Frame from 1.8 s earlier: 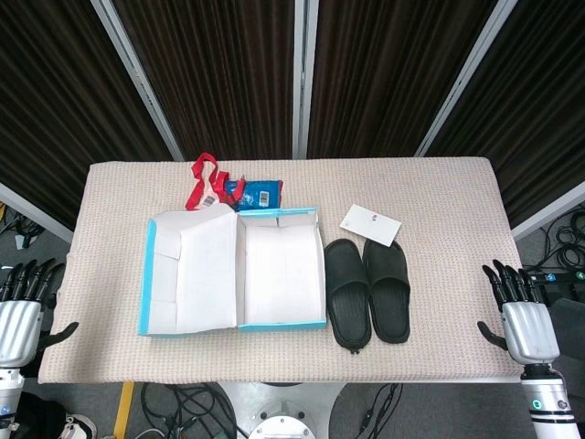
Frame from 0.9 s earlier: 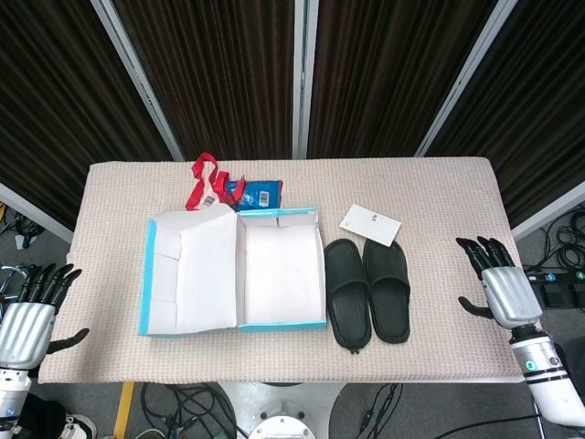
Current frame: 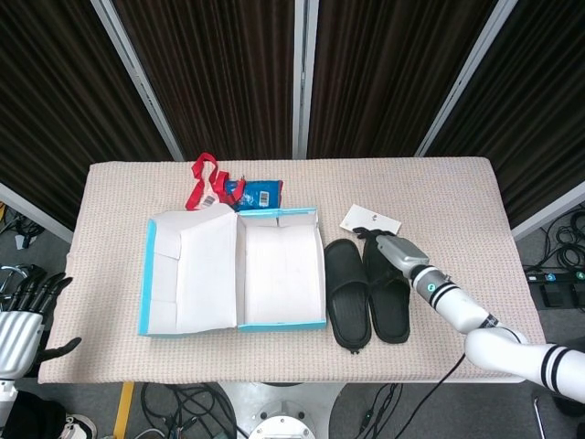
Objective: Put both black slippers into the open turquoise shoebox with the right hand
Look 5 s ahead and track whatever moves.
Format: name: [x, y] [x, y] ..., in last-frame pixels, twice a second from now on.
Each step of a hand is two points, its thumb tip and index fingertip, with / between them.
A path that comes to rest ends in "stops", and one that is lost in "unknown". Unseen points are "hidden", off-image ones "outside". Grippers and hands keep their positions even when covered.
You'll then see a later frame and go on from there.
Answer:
black slipper: [348, 294] [348, 294] [348, 294] [348, 294] [348, 297] [350, 291] [375, 274] [350, 259] [304, 251] [263, 251] [253, 256]
left robot hand: [80, 339]/[72, 278] [79, 339]/[70, 278] [73, 340]/[64, 279] [72, 342]/[62, 280] [74, 343]/[64, 281] [75, 344]/[65, 282] [79, 342]/[71, 279] [73, 343]/[61, 281] [63, 343]/[46, 280] [52, 342]/[30, 278] [51, 341]/[29, 277]
right robot hand: [376, 283]/[353, 230] [367, 286]/[344, 238] [363, 286]/[341, 243] [362, 285]/[345, 250] [362, 285]/[348, 256] [366, 278]/[354, 249] [390, 266]/[378, 230] [375, 255]/[359, 209] [330, 248]/[314, 203] [288, 246]/[273, 205] [277, 251]/[261, 211]

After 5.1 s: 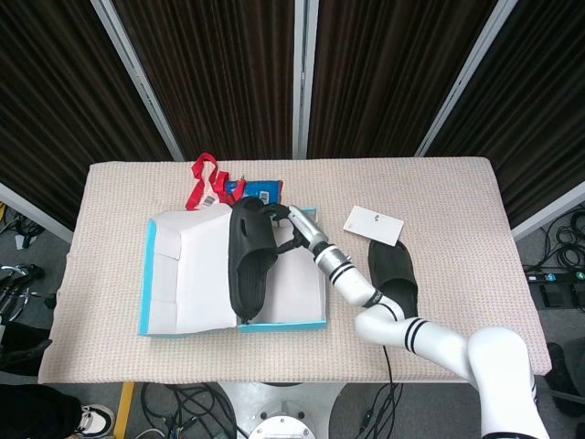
black slipper: [251, 257] [246, 260] [247, 264] [250, 270] stops
left robot hand: [51, 341]/[29, 277] [49, 340]/[26, 277] [50, 340]/[27, 276] [50, 340]/[27, 276] [51, 340]/[29, 276] [55, 339]/[34, 276] [59, 340]/[41, 277] [65, 342]/[50, 279] [64, 342]/[49, 279] [63, 342]/[49, 280] [65, 344]/[52, 283]
right robot hand: [275, 252]/[260, 212] [269, 254]/[254, 216] [270, 260]/[255, 223] [273, 266]/[258, 228] [275, 268]/[261, 220] [284, 263]/[272, 203] [330, 252]/[319, 188] [406, 287]/[391, 230] [412, 290]/[394, 238] [404, 288]/[383, 238] [401, 286]/[381, 241]

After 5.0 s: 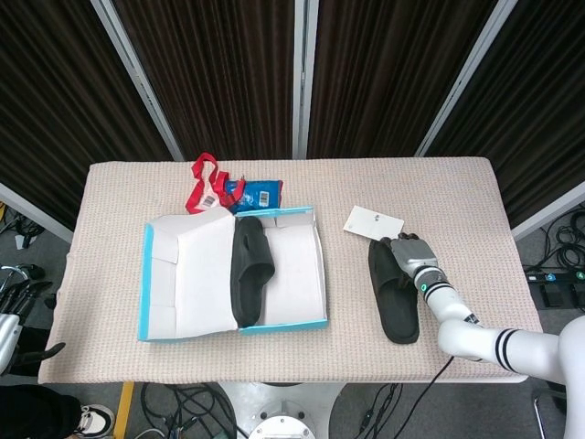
black slipper: [394, 291] [397, 296] [389, 310] [377, 298] [347, 277] [316, 264] [296, 266] [291, 267] [290, 265] [291, 265] [292, 272]
left robot hand: [65, 344]/[52, 283] [66, 345]/[54, 284] [68, 343]/[55, 281] [68, 343]/[54, 280] [65, 342]/[50, 280] [58, 343]/[38, 279] [52, 341]/[29, 278] [47, 340]/[22, 279] stops
right robot hand: [401, 286]/[381, 241] [403, 287]/[388, 252] [400, 295]/[388, 261] [392, 284]/[374, 248] [370, 266]/[353, 230] [338, 256]/[322, 221] [316, 255]/[301, 224] [309, 255]/[294, 226] [307, 253]/[293, 225] [308, 254]/[295, 225] [310, 262]/[296, 231]

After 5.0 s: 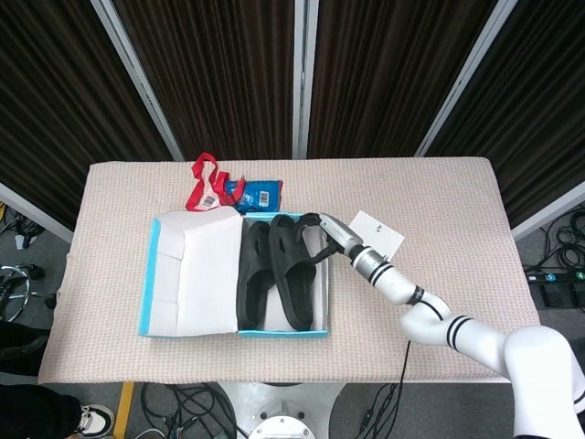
left robot hand: [47, 338]/[22, 278] [48, 338]/[25, 277] [48, 337]/[23, 277] [47, 336]/[22, 277] [47, 336]/[22, 277] [46, 336]/[21, 277] [41, 339]/[16, 279] [42, 339]/[18, 279] [50, 336]/[26, 277] [60, 335]/[40, 275] [69, 338]/[52, 277]
right robot hand: [310, 262]/[296, 231] [312, 262]/[298, 211] [293, 272]/[275, 220] [280, 277]/[258, 237] [283, 282]/[258, 249] [266, 284]/[247, 252] [249, 284]/[230, 255] [258, 288]/[241, 258] [294, 284]/[276, 242] [392, 295]/[383, 239] [481, 338]/[491, 282]

